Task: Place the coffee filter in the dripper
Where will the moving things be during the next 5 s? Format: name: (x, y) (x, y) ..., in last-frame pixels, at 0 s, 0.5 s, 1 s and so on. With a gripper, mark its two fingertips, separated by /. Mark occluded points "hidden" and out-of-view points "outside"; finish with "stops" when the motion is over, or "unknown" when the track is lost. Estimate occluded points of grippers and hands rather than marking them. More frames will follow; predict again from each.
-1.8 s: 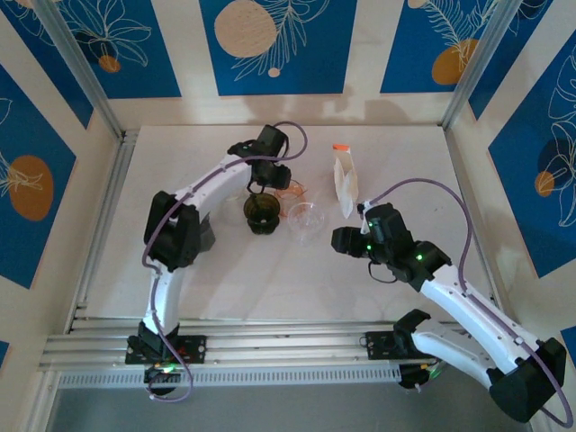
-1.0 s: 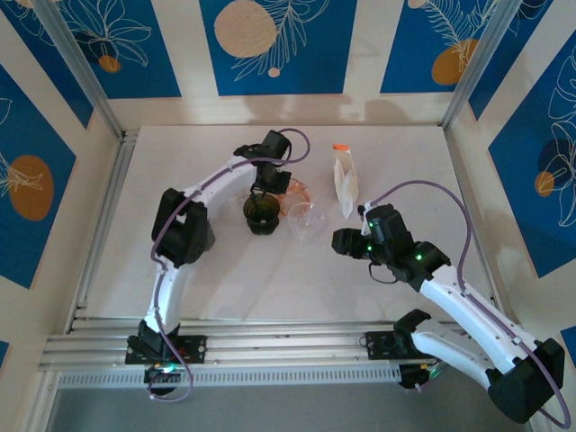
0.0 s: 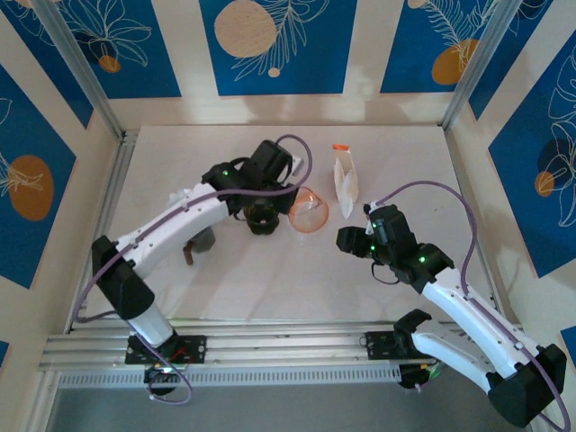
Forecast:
orange glass carafe: (307, 210) (296, 255) (292, 266) stops
clear dripper: (305, 221) (305, 221) (305, 221) (305, 221) (305, 221) (305, 220) (319, 209) (293, 246) (289, 252) stops
robot's left gripper: (290, 196)/(291, 197) (281, 245)/(283, 246) (278, 252)/(284, 256) (273, 240)/(294, 252) (261, 220)/(292, 236) (248, 221)/(280, 237) (237, 217)/(270, 233) (230, 212)/(264, 229) stops
robot's right gripper: (341, 235)/(358, 237) (342, 234)/(359, 237) (342, 235)/(358, 237) (340, 237)/(357, 240) (316, 220)/(332, 224) (320, 217)/(323, 218) (334, 207)/(336, 207) (304, 244)/(306, 244) (305, 244)/(306, 244) (303, 243)/(305, 243) (296, 244)/(313, 243)

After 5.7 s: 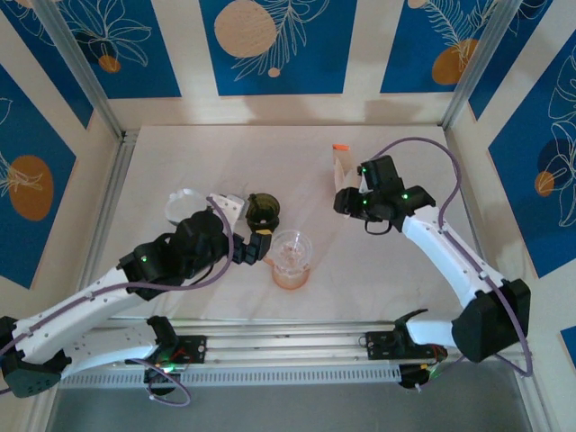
white paper coffee filter: (345, 190) (345, 190) (345, 190) (346, 190) (349, 192) (358, 203) (326, 226) (301, 243) (300, 251) stops
robot's left gripper: (234, 216)/(267, 232) (240, 218)/(271, 234) (242, 219)/(272, 235) (242, 219)/(272, 235) (243, 220)/(273, 236) (252, 223)/(280, 241) (246, 220)/(274, 239) (240, 221)/(265, 234) (255, 225)/(277, 235) (267, 232)/(286, 240) (270, 236)/(287, 242)
robot's right gripper: (339, 203)/(355, 207) (351, 177)/(359, 179) (347, 189)/(357, 191) (348, 190)/(354, 191) (355, 196)/(355, 196) (364, 204)/(364, 204) (332, 210)/(332, 210) (310, 243)/(311, 243) (306, 240)/(307, 240) (305, 238)/(305, 238) (302, 237)/(302, 237)

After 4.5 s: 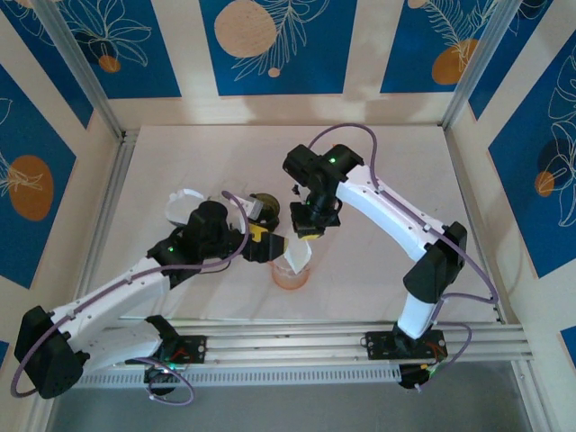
robot's left gripper: (267, 232)/(286, 240) (270, 236)/(287, 242) (268, 238)/(285, 244) (265, 236)/(284, 241) (261, 242)/(275, 245) (258, 246)/(273, 248) (257, 247)/(274, 249) (258, 246)/(275, 249) (258, 246)/(275, 248) stops
robot's right gripper: (305, 238)/(305, 238) (302, 237)/(302, 237) (301, 236)/(302, 236) (301, 239)/(302, 238) (298, 239)/(298, 239) (294, 238)/(306, 232) (306, 240)/(308, 239) (293, 241)/(313, 233) (292, 252)/(311, 244) stops

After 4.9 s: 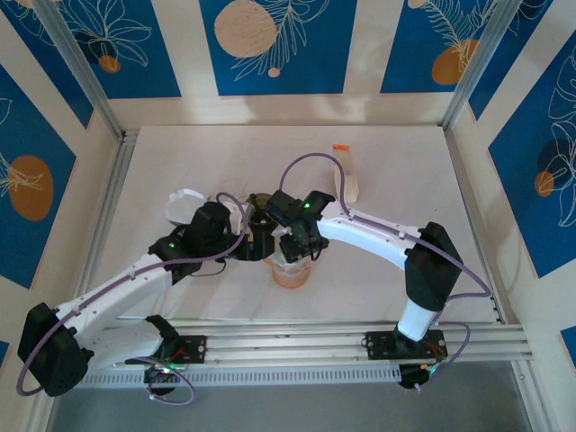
orange glass carafe: (290, 268) (290, 268) (290, 268) (290, 268) (290, 268) (290, 268) (290, 268) (290, 268) (297, 266) (309, 261) (316, 255)
clear dripper: (291, 253) (291, 253) (291, 253) (291, 253) (291, 253) (291, 253) (291, 253) (291, 253) (298, 250) (311, 245) (320, 239)
white paper coffee filter: (290, 247) (290, 247) (290, 247) (290, 247) (290, 247) (290, 247) (290, 247) (290, 247) (298, 244) (312, 238) (320, 231)
robot's left gripper: (255, 242)/(274, 243) (258, 245)/(274, 245) (258, 244)/(274, 245) (257, 244)/(276, 244) (245, 234)/(265, 234) (237, 265)/(249, 263) (257, 277)/(262, 275) (270, 275)/(271, 275) (280, 275)/(280, 275) (291, 266)/(292, 266) (300, 258)/(300, 258)
robot's right gripper: (294, 255)/(312, 246) (295, 253)/(313, 244) (297, 237)/(318, 229) (320, 228)/(342, 223) (340, 235)/(361, 234) (342, 259)/(361, 259) (337, 273)/(350, 274) (329, 276)/(341, 278) (330, 278)/(339, 280) (332, 277)/(337, 279) (332, 269)/(337, 271)

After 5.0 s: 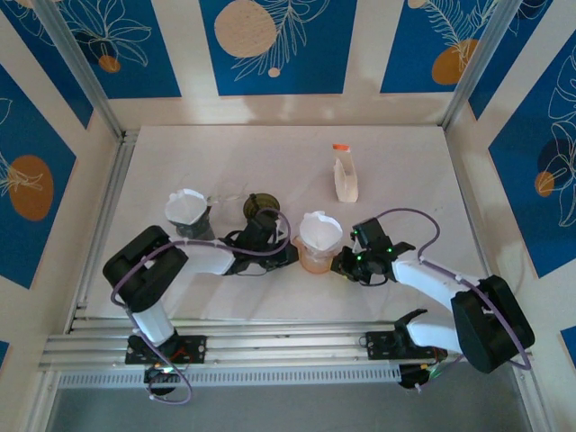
orange glass carafe: (316, 255) (318, 237) (316, 222) (315, 216) stops
clear dripper: (320, 239) (321, 220) (319, 204) (319, 199) stops
white paper coffee filter: (320, 231) (322, 212) (321, 196) (320, 191) stops
dark green dripper: (262, 213) (265, 200) (264, 190) stops
robot's left gripper: (300, 258)/(300, 258) (302, 239)/(303, 238) (301, 225)/(301, 225) (300, 221)/(300, 221) (296, 229)/(298, 228) (302, 229)/(306, 227) (263, 213)/(276, 213) (194, 224)/(226, 228) (174, 233)/(208, 237) (168, 234)/(202, 237) (166, 234)/(201, 237)
robot's right gripper: (332, 269)/(337, 271) (331, 253)/(335, 255) (330, 235)/(333, 238) (329, 232)/(335, 236) (336, 232)/(345, 238) (349, 226)/(360, 233) (295, 191)/(311, 190) (237, 191)/(254, 188) (237, 187)/(251, 188) (240, 190)/(249, 191) (242, 190)/(245, 191)

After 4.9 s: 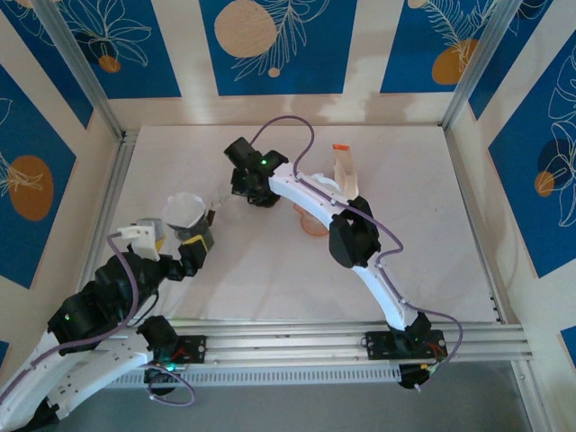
dark green dripper: (263, 186) (263, 186) hidden (263, 186) (263, 186) (263, 186) (263, 186) (263, 187) (263, 187) (255, 186) (250, 182)
clear glass server with wooden handle: (232, 199) (233, 197) (243, 214) (269, 249) (282, 264) (285, 268) stops
robot's right gripper: (241, 190)/(246, 191) (244, 190)/(245, 190) (254, 203)/(255, 203) (278, 235)/(279, 235) (294, 247)/(294, 247) (288, 248)/(301, 242) (237, 197)/(252, 191) (241, 195)/(255, 189) (245, 193)/(256, 188) (249, 185)/(251, 183) (244, 181)/(246, 179)

